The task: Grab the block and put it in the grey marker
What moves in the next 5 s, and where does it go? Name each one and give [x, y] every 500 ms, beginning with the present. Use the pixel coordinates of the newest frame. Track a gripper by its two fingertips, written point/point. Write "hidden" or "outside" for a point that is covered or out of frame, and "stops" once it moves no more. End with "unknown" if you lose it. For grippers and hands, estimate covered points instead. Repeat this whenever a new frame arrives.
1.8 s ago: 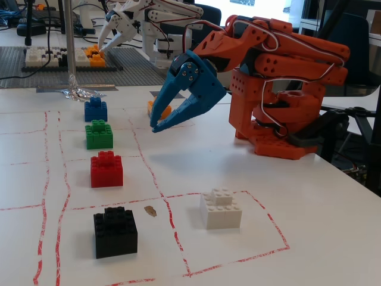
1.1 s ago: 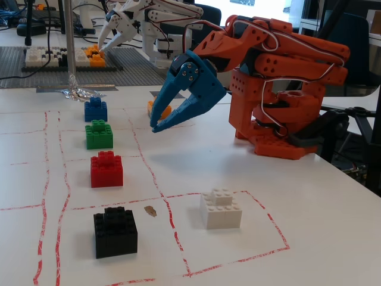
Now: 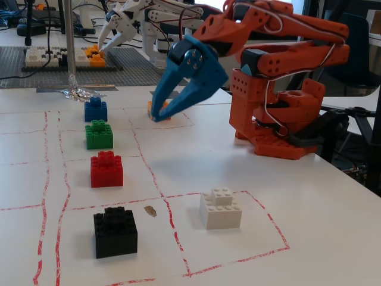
white toy block: [221, 210] [221, 210] [221, 210] [221, 210] [221, 210] [222, 211] [223, 212] [223, 212] [218, 212] [216, 196] [225, 125]
blue gripper: [154, 117]/[155, 121] [193, 125]/[195, 125] [225, 139]/[226, 136] [231, 171]/[226, 161] [240, 190]/[227, 167] [246, 219]/[227, 184] [246, 239]/[228, 197] [235, 243]/[222, 201] [221, 238]/[213, 204] [213, 218]/[211, 192] [218, 144]/[223, 125]

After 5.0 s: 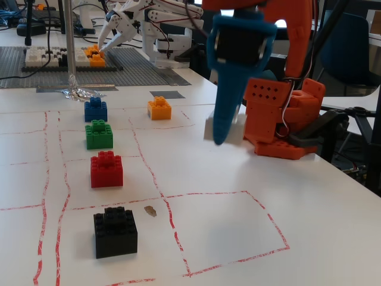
white toy block: [225, 125] [190, 71] [181, 76] [172, 80] [163, 85] [164, 86] stops
blue gripper: [218, 144]/[223, 125] [175, 85]/[196, 70] [167, 87]/[188, 76] [160, 89]/[180, 83] [152, 91]/[173, 89] [148, 90]/[174, 90] [143, 89]/[176, 91] [139, 88]/[177, 92] [169, 64]/[178, 66] [177, 72]/[179, 74] [170, 93]/[172, 96]

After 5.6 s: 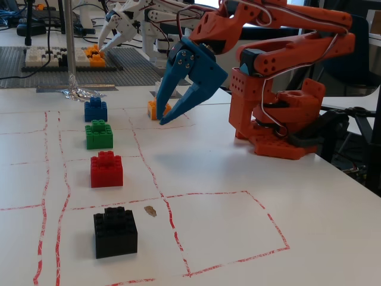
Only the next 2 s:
blue gripper: [160, 119]/[161, 125] [153, 125]/[154, 130] [150, 127]/[151, 132] stops

